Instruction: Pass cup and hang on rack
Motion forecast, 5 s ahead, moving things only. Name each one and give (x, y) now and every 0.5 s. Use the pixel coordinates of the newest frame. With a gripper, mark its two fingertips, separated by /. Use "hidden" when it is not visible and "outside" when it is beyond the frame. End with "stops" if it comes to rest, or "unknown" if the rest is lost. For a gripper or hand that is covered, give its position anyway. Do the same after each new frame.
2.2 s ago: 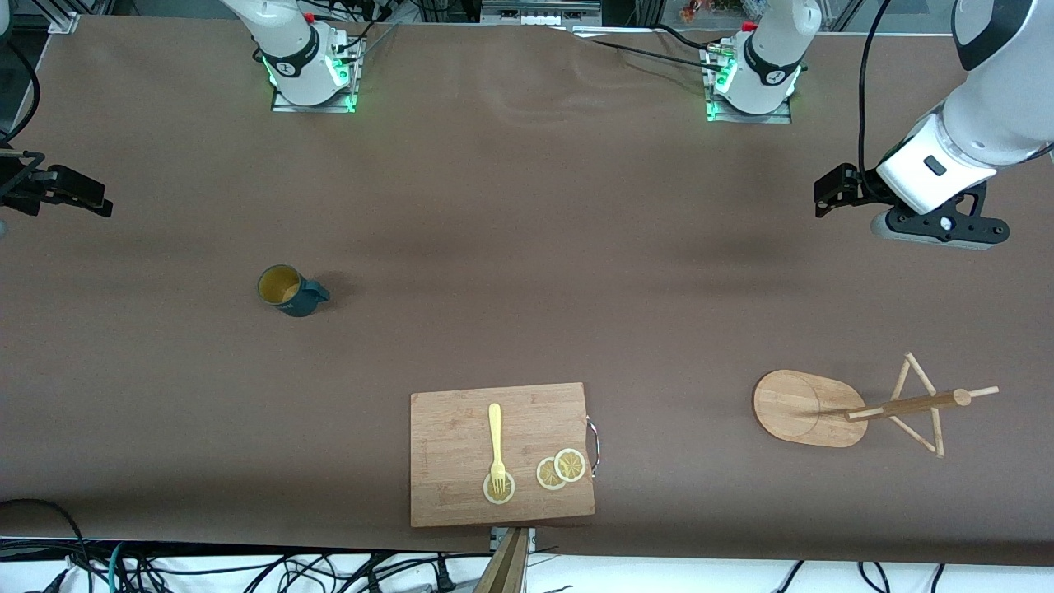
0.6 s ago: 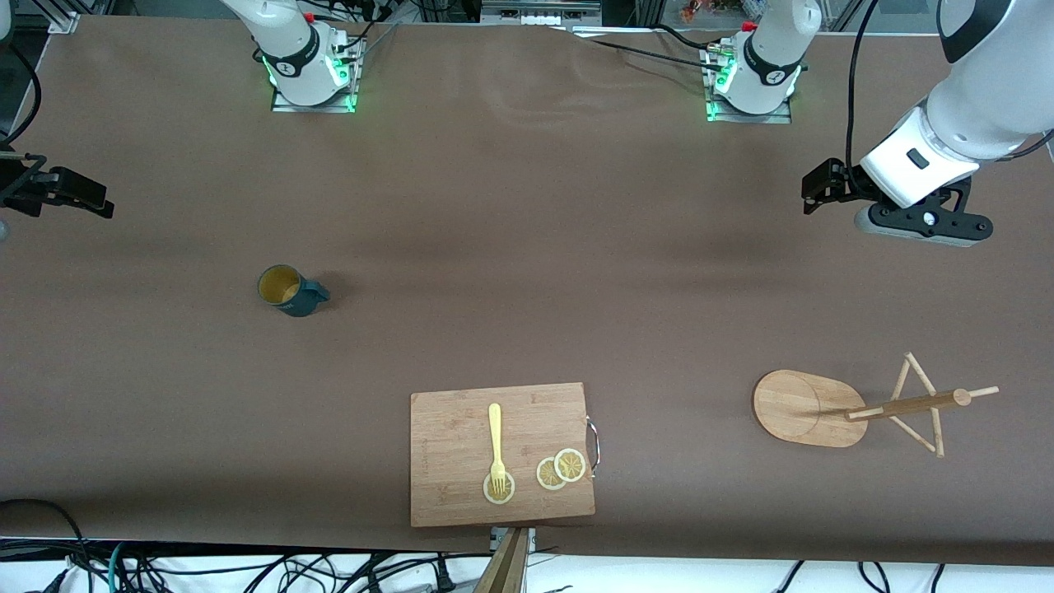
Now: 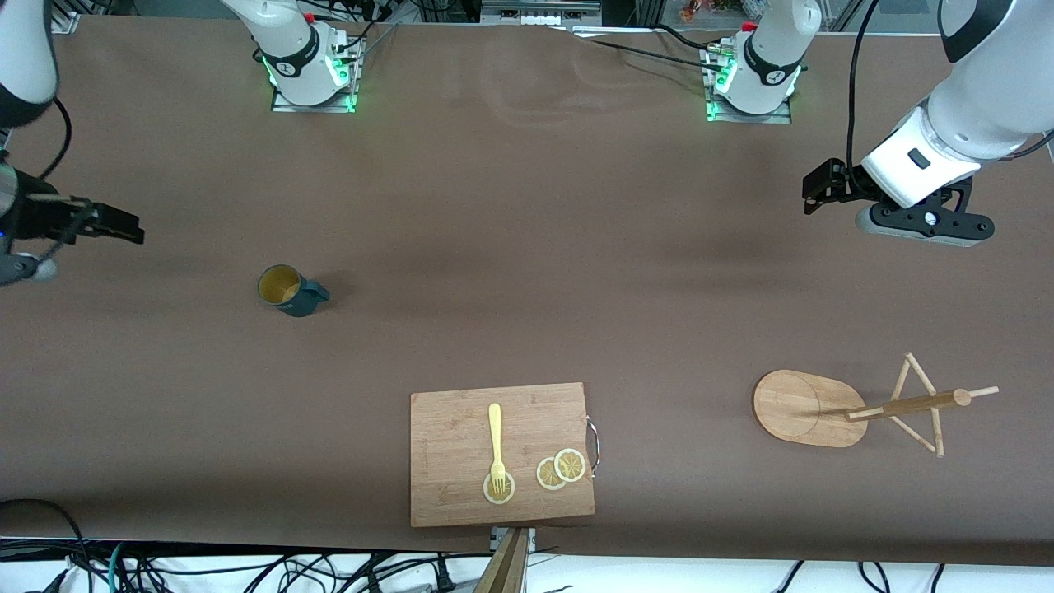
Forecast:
teal mug with yellow inside: (290, 292) (290, 292) (290, 292) (291, 292) (292, 292) (293, 292) (360, 297) (435, 302) (511, 303) (575, 289) (607, 270)
robot's right gripper: (78, 239)/(140, 239) (169, 299)/(222, 295) (211, 315)/(259, 310) (226, 300)/(271, 296) (235, 290)/(278, 287) (261, 290)/(272, 290) (266, 306)/(268, 306) (381, 310)/(383, 309) (481, 300)/(483, 300) (551, 278)/(553, 279) (583, 257)/(585, 257)

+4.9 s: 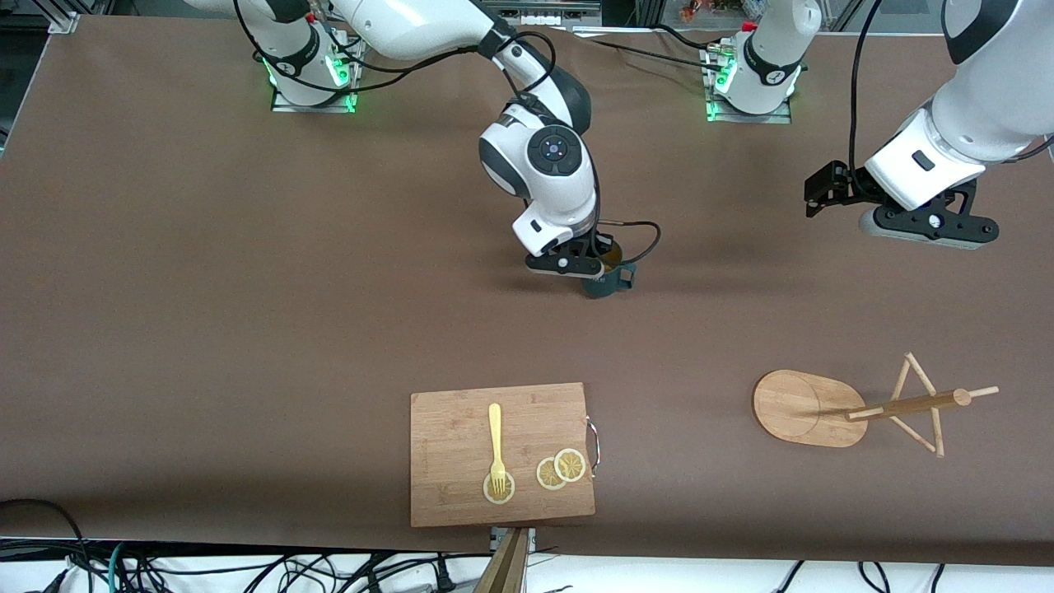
robot's left gripper: (810, 210)/(874, 220) (810, 211)/(874, 220) (810, 211)/(874, 221) (801, 203)/(864, 214) (782, 186)/(842, 204) (756, 179)/(803, 216) (724, 206)/(742, 258) (693, 250)/(685, 300) (663, 261)/(646, 304) (647, 262)/(627, 299) (642, 269)/(626, 302)
robot's right gripper: (579, 259)/(582, 260) (590, 253)/(592, 253) (586, 252)/(604, 254) (560, 261)/(607, 262) (452, 308)/(506, 303) (295, 351)/(353, 343) (194, 336)/(255, 333) (100, 288)/(164, 287) (26, 228)/(93, 231) (53, 210)/(119, 211) (57, 212)/(124, 213)

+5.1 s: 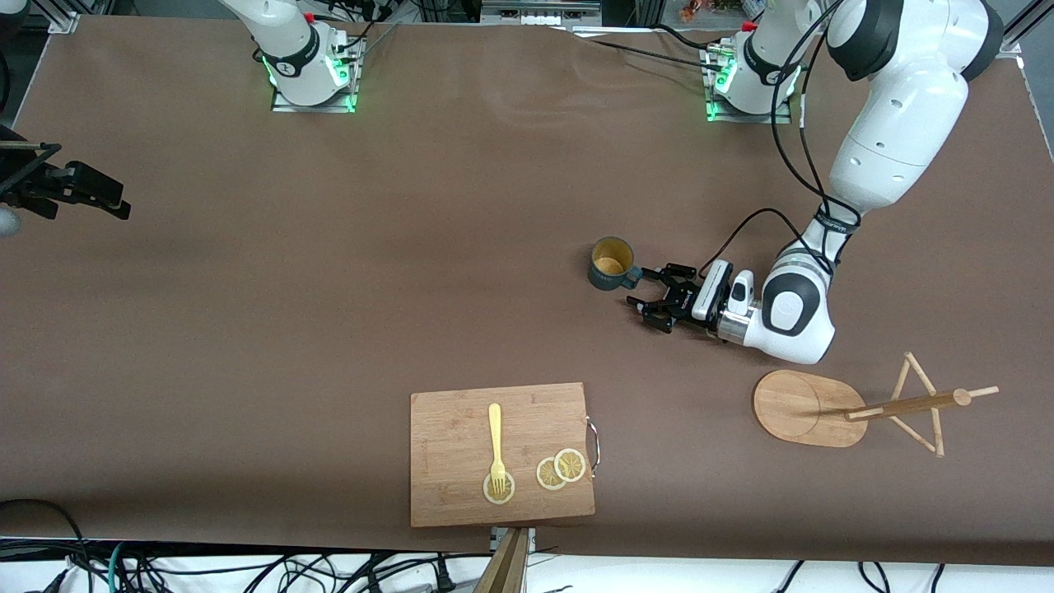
teal mug with yellow inside: (613, 265) (612, 262) (617, 258) (642, 248) (680, 232) (743, 239) (801, 256) (855, 275) (897, 304) (893, 336) (898, 356)
robot's left gripper: (641, 272)/(627, 301) (625, 277)/(621, 284) (630, 275)/(627, 283) (639, 246)/(636, 255) (685, 228)/(684, 238) (755, 236)/(753, 247) (813, 242)/(810, 249) (866, 255)/(860, 259) (914, 278)/(906, 279) (911, 311)/(903, 311) (919, 337)/(910, 335)

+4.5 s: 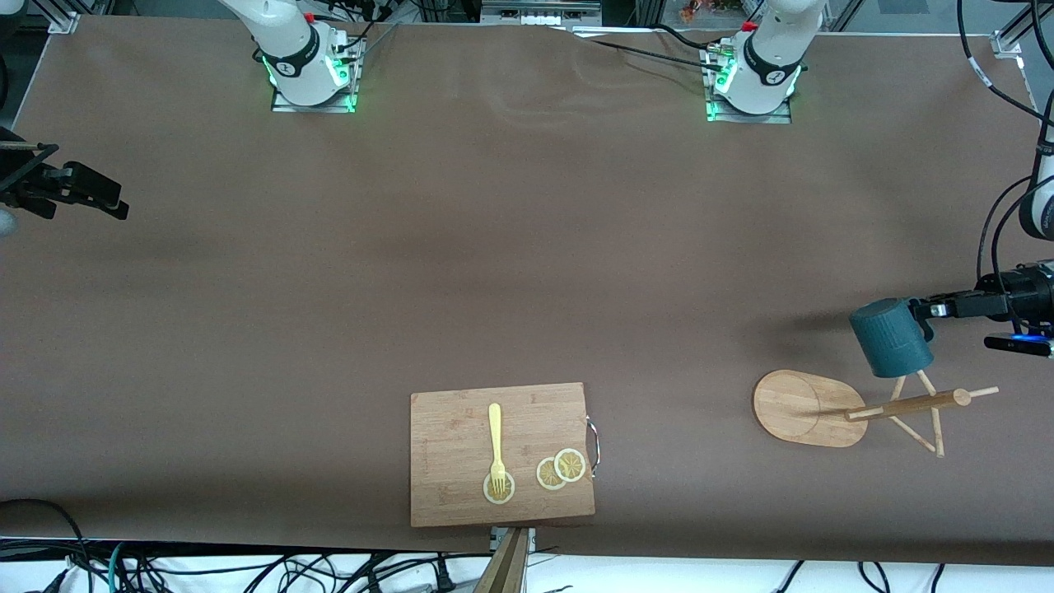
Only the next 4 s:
teal mug with yellow inside: (893, 338) (898, 357) (900, 366) stops
robot's left gripper: (911, 313)/(903, 312) (919, 338)/(911, 335) (919, 344)/(911, 340) (935, 348)/(913, 337) (946, 330)/(935, 314) (926, 306)/(954, 299) (872, 289)/(928, 295) (851, 256)/(919, 268) (861, 236)/(927, 243)

